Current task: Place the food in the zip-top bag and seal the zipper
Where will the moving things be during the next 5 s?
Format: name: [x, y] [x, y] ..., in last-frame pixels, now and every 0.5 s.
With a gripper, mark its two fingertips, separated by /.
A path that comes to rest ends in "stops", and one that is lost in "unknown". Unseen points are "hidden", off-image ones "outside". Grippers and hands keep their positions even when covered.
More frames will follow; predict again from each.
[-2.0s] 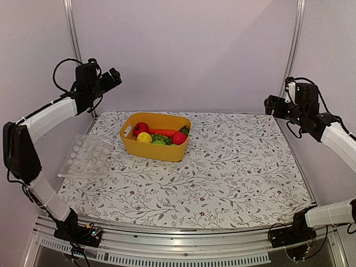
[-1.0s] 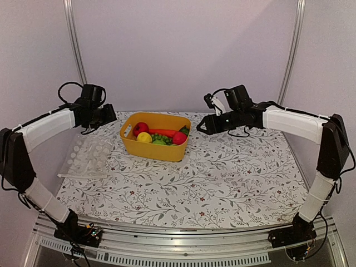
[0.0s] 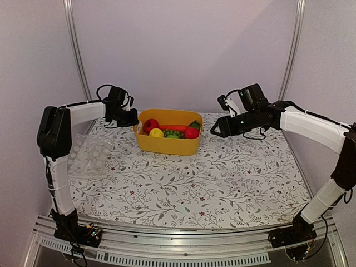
yellow plastic basket: [169, 132] [187, 143] [200, 156] [211, 154] [222, 147] stops
clear zip-top bag: [87, 157] [87, 157] [87, 157] [87, 157] [87, 157] [89, 157] [106, 152] [145, 145] [155, 144] stops
yellow lemon: [156, 135] [174, 144] [187, 155] [198, 151] [210, 143] stops
green apple: [172, 140] [188, 153] [197, 168] [204, 165] [214, 156] stops
red tomato: [151, 126] [172, 133] [188, 143] [202, 140] [217, 134] stops
robot's left gripper: [138, 122]/[138, 122] [170, 131]/[171, 131] [153, 119]/[165, 120] [97, 141]/[111, 138] [83, 157]/[97, 151] [94, 166]/[107, 165] [119, 157]/[121, 157] [165, 139]/[176, 139] [145, 150]/[151, 159] [148, 153]/[152, 161] [149, 154]/[151, 160]
robot's right gripper: [211, 131]/[221, 130] [211, 126]/[221, 124] [212, 140]/[220, 138] [223, 139]/[228, 138] [235, 142]/[240, 142] [227, 128]/[233, 129] [225, 131]/[231, 131] [224, 131]/[230, 132] [222, 135]/[227, 135] [220, 134]/[225, 135] [219, 134]/[224, 135]

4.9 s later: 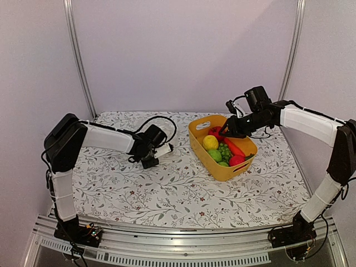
clear zip-top bag: [155, 144] [155, 143] [168, 126] [180, 122] [178, 126] [180, 127] [184, 127] [187, 124] [175, 131] [172, 133] [171, 135]
robot's left gripper: [149, 154]/[152, 161] [151, 153]/[151, 153] [168, 124]/[168, 124] [177, 125]/[177, 125] [170, 123]/[176, 125] [174, 128]/[183, 131] [170, 126]/[170, 126] [164, 118]/[164, 118] [161, 125]/[161, 125] [161, 127]/[161, 127] [160, 130]/[160, 130]
robot's right gripper: [219, 134]/[224, 135] [218, 133]/[223, 134] [200, 121]/[206, 122] [188, 122]/[195, 124] [191, 127]/[191, 127] [187, 130]/[187, 130] [200, 131]/[200, 131] [207, 129]/[208, 129] [201, 120]/[207, 124] [211, 121]/[217, 122] [211, 130]/[222, 131]

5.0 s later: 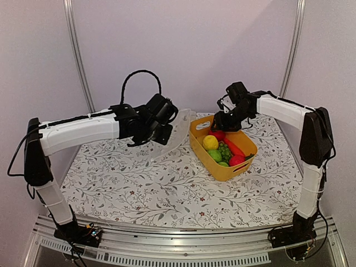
clear zip-top bag: [171, 135] [170, 135] [170, 135] [171, 129] [176, 125] [179, 115] [172, 126] [171, 132] [168, 133] [156, 125] [149, 134]
yellow lemon: [210, 143] [210, 143] [210, 143] [206, 120] [194, 106] [187, 106] [187, 107] [173, 141] [158, 158] [148, 149] [142, 161]
robot's left gripper: [160, 130]/[160, 130] [160, 130]/[160, 130] [158, 130]/[158, 130] [160, 126]/[160, 126] [168, 122]/[168, 122] [171, 110]/[171, 110] [178, 111]/[178, 111] [175, 118]/[175, 118] [164, 122]/[164, 122] [148, 118]/[148, 118] [142, 125]/[142, 125]
robot's right gripper: [211, 129]/[222, 130] [205, 137]/[219, 139] [205, 142]/[216, 144] [207, 119]/[219, 122] [188, 102]/[195, 106] [186, 104]/[194, 107] [184, 104]/[194, 108] [175, 113]/[190, 116] [176, 113]/[189, 117] [205, 116]/[218, 119] [210, 135]/[223, 137]

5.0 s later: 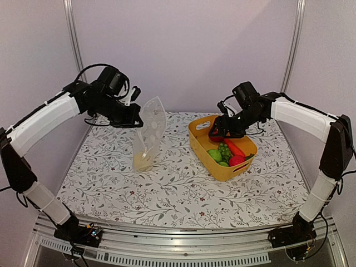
clear zip-top bag: [149, 134] [161, 141] [157, 137] [157, 137] [157, 137] [157, 137] [158, 138] [159, 138] [159, 139] [160, 141] [161, 142]
green apple: [214, 156] [214, 156] [214, 156] [214, 156] [215, 154] [215, 143] [198, 117] [173, 124] [171, 129] [164, 140] [151, 155]
robot's left gripper: [142, 125]/[142, 125] [156, 136]/[156, 136] [159, 128]/[159, 128] [160, 128]/[160, 128] stops
robot's right gripper: [210, 135]/[223, 137] [213, 140]/[226, 141] [211, 150]/[224, 151] [209, 155]/[224, 155] [209, 155]/[221, 155] [211, 139]/[224, 140] [196, 116]/[205, 117] [172, 122]/[180, 125] [170, 128]/[180, 131] [168, 126]/[182, 131] [177, 112]/[192, 116]

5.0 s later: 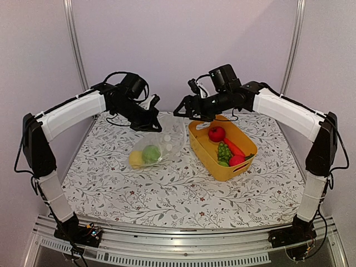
red tomato: [217, 134] [217, 134] [217, 134] [217, 134] [217, 134] [217, 134] [216, 135] [219, 130] [214, 122] [193, 123] [180, 130]
robot's left gripper: [161, 131]/[161, 131] [161, 131]/[161, 131] [163, 132]/[163, 132] [163, 131]/[163, 131] [163, 130]/[163, 130] [159, 133]/[159, 133] [155, 134]/[155, 134] [156, 134]/[156, 134] [160, 134]/[160, 134] stops
robot's right gripper: [175, 114]/[190, 117] [206, 123]/[222, 123] [211, 126]/[228, 125] [208, 127]/[225, 126] [210, 133]/[227, 131] [209, 134]/[225, 132] [209, 135]/[223, 134] [213, 132]/[227, 132] [207, 121]/[222, 122] [187, 122]/[199, 125] [173, 133]/[185, 136]

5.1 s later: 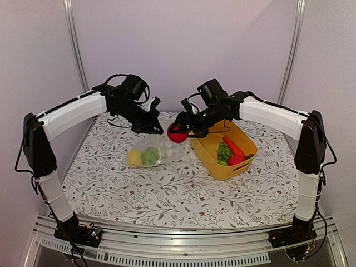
clear zip-top bag: [161, 145] [162, 145] [166, 145] [165, 144] [165, 143] [166, 136] [171, 128] [172, 135] [171, 138] [173, 136] [171, 141]
yellow lemon: [135, 159] [140, 162] [141, 163] [141, 162] [143, 159] [151, 159] [166, 157] [170, 151] [166, 149] [158, 150] [163, 149]
green apple: [150, 156] [156, 156] [156, 159] [157, 158] [158, 156] [161, 152] [173, 147] [178, 150] [175, 151] [171, 141] [174, 141]
red tomato: [177, 132] [171, 150] [173, 153] [173, 153] [174, 152] [169, 145] [166, 144] [166, 152] [160, 151] [164, 152] [166, 155]
robot's left gripper: [162, 133]/[162, 133] [165, 128]/[165, 128] [164, 127]/[164, 127] [164, 127]/[164, 127] [160, 123]/[160, 123] [157, 130]/[157, 130] [161, 118]/[161, 118] [161, 123]/[161, 123] [157, 137]/[157, 137] [160, 119]/[160, 119] [159, 133]/[159, 133]
robot's right gripper: [171, 132]/[184, 136] [163, 133]/[179, 141] [171, 128]/[188, 134] [184, 141]/[199, 143] [184, 149]/[193, 150] [180, 128]/[180, 128] [184, 127]/[185, 127] [185, 122]/[195, 128] [194, 108]/[204, 114] [204, 122]/[215, 126] [220, 141]/[234, 140]

